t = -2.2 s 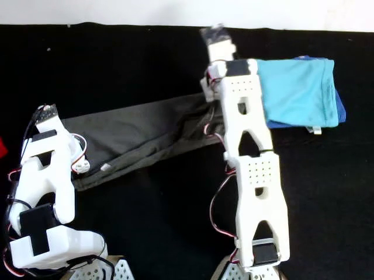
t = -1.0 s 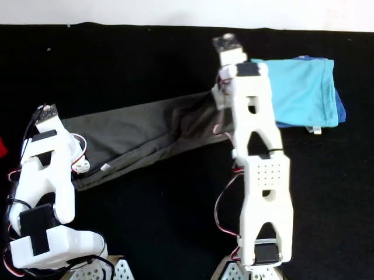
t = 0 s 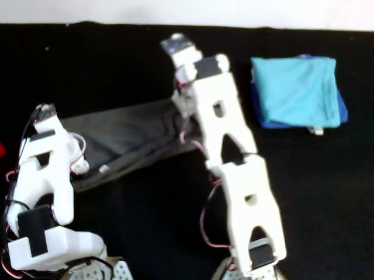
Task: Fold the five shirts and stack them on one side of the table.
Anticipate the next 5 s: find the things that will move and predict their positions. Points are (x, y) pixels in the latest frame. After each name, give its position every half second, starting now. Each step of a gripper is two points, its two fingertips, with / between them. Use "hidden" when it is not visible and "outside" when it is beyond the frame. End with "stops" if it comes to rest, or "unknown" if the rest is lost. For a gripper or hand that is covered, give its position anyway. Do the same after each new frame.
dark gray shirt: (148, 134) (148, 134) (148, 134) (149, 133) (150, 133) (150, 133) (150, 133) (154, 133) (164, 132) (131, 138) (123, 139)
left gripper: (79, 166)/(74, 167) (79, 166)/(74, 167) (79, 166)/(74, 167) (79, 166)/(74, 167) (79, 166)/(73, 167) (77, 154)/(57, 158) (77, 156)/(51, 160) (87, 160)/(69, 162) (91, 162)/(87, 163) (47, 157)/(42, 158) (66, 142)/(60, 143)
right gripper: (194, 113)/(201, 110) (222, 107)/(229, 105) (227, 115)/(234, 114) (240, 112)/(247, 110) (220, 105)/(227, 103) (222, 111)/(230, 109) (238, 131)/(245, 129) (245, 142)/(253, 139) (264, 143)/(272, 142) (266, 165)/(274, 164) (266, 193)/(273, 192)

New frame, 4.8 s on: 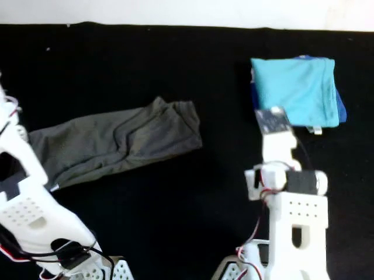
dark gray shirt: (111, 142) (141, 134) (154, 134) (155, 135) (155, 135) (155, 135) (156, 136) (156, 136) (156, 135) (157, 132) (157, 132)
left gripper: (26, 152)/(20, 154) (126, 127)/(120, 127) (173, 125)/(167, 123) (172, 122)/(156, 117) (153, 126)/(135, 120) (165, 135)/(151, 128) (193, 156)/(186, 151) (172, 144)/(165, 139) (164, 126)/(157, 123) (163, 93)/(155, 93) (191, 122)/(184, 121)
right gripper: (263, 183)/(271, 181) (270, 209)/(277, 209) (274, 211)/(281, 211) stops

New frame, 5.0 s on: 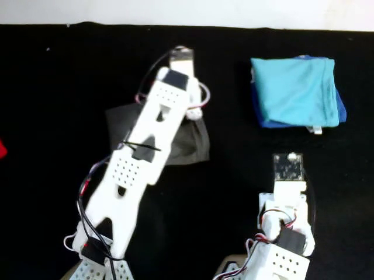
dark gray shirt: (157, 132) (157, 132) (157, 132) (157, 132) (157, 132) (157, 132) (157, 132) (157, 132) (160, 131) (173, 124) (221, 89)
left gripper: (191, 122)/(184, 121) (165, 104)/(158, 103) (133, 142)/(126, 140) (124, 136)/(118, 135) (89, 169)/(84, 169) (94, 180)/(88, 182) (95, 185)/(90, 187) stops
right gripper: (275, 210)/(282, 210) (275, 210)/(282, 210) (275, 210)/(282, 210) (275, 210)/(282, 210) (273, 212)/(280, 212) (264, 182)/(273, 181) (223, 151)/(238, 147) (190, 130)/(211, 125) (181, 125)/(199, 119) (198, 115)/(208, 112) (237, 86)/(243, 86)

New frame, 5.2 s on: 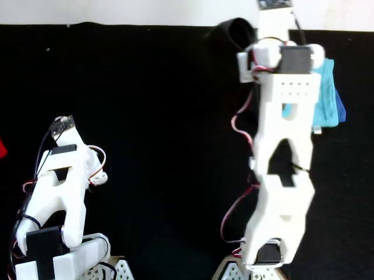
dark gray shirt: (250, 67) (283, 83) (297, 97) (304, 95) (305, 96) (306, 96) (307, 98) stops
right gripper: (258, 69)/(264, 69) (301, 79)/(308, 79) (324, 88)/(331, 89) (328, 82)/(338, 85) (329, 73)/(344, 78) (323, 68)/(340, 73) (321, 77)/(334, 80) (338, 84)/(348, 87) (345, 67)/(354, 71) (321, 65)/(331, 68) (288, 106)/(298, 108)

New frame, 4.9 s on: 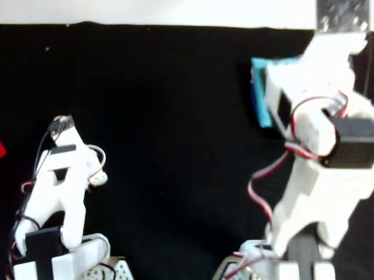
white shirt: hidden hidden hidden hidden hidden hidden hidden (28, 160) (98, 125) (91, 145) (83, 164)
left gripper: (95, 185)/(90, 187) (95, 185)/(90, 187) (95, 185)/(90, 187) outside outside outside outside outside (65, 105)/(60, 109) (50, 130)/(38, 138) (34, 155)/(16, 166)
right gripper: (295, 93)/(306, 95) (258, 157)/(267, 157) (249, 187)/(257, 186) (245, 199)/(253, 198) (245, 199)/(253, 198) (245, 199)/(253, 198) (245, 199)/(253, 198) (245, 199)/(253, 198) (245, 199)/(253, 198) (243, 189)/(251, 188) (241, 180)/(249, 178)

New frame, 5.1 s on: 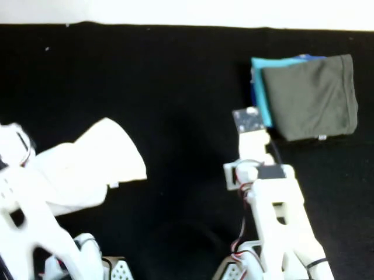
white shirt: (82, 168) (81, 169) (81, 169) (79, 169) (81, 149) (114, 120) (133, 140) (131, 142) (129, 144) (127, 145) (136, 131)
left gripper: (30, 160)/(12, 172) (122, 153)/(97, 153) (139, 165)/(118, 157) (131, 167)/(126, 164) (112, 102)/(106, 102) (108, 58)/(101, 62) (79, 104)/(74, 107) (64, 123)/(59, 126) (51, 139)/(46, 142) (43, 142)/(39, 144) (33, 118)/(28, 123)
right gripper: (240, 178)/(248, 176) (240, 184)/(248, 182) (242, 179)/(250, 177) (242, 179)/(250, 177) (243, 171)/(251, 170) (245, 162)/(254, 160) (231, 155)/(243, 152) (187, 159)/(203, 149) (155, 160)/(173, 146) (171, 147)/(177, 143) (202, 103)/(209, 100)

